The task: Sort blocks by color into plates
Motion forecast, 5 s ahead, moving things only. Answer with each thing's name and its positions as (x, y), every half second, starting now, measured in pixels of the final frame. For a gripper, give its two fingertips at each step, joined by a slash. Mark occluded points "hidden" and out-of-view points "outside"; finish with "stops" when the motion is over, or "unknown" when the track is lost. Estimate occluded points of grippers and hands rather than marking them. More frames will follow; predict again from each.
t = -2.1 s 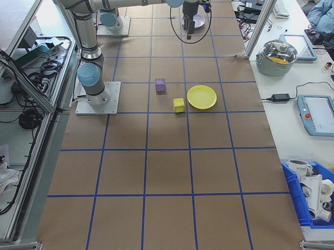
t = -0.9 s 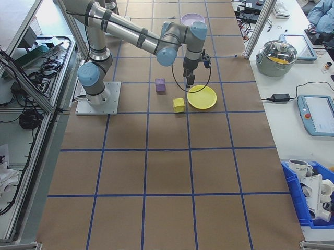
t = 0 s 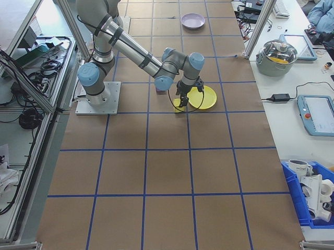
yellow block: (179, 105) (179, 104) (185, 103) (195, 101) (205, 98) stops
purple block: (160, 85) (160, 85) (160, 85) (160, 85) (160, 85) (160, 85) (160, 85) (160, 85) (165, 74) (171, 63) (176, 52)
right gripper: (181, 107)/(178, 101) (180, 107)/(179, 101) (185, 105)/(185, 100) (194, 101)/(196, 98) (204, 98)/(206, 95) (191, 94)/(194, 91) (176, 91)/(178, 87) (160, 87)/(163, 84) (164, 76)/(167, 73) (170, 65)/(172, 62) (175, 54)/(177, 50)

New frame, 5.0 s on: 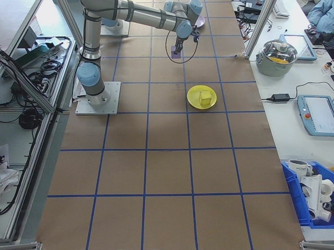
purple block: (176, 52) (174, 48) (173, 46) (172, 48) (172, 49) (172, 49) (172, 49) (172, 49) (172, 49) (173, 46) (179, 34)
right gripper: (175, 54)/(177, 51) (174, 50)/(175, 47) (175, 47)/(176, 43) (184, 46)/(185, 43) (187, 43)/(187, 40) (185, 40)/(186, 38) (184, 37)/(184, 35) stops
left gripper: outside outside outside outside outside outside (174, 42)/(174, 39) (173, 44)/(173, 41) (172, 47)/(173, 44) (173, 47)/(173, 44) (179, 34)/(180, 32)

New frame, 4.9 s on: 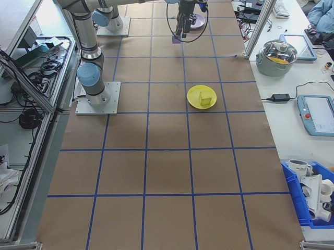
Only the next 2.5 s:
purple block: (176, 38) (186, 21) (194, 11) (196, 17) stops
left gripper: (176, 39)/(177, 36) (186, 22)/(187, 19) (194, 11)/(195, 8) (196, 13)/(198, 11) outside outside

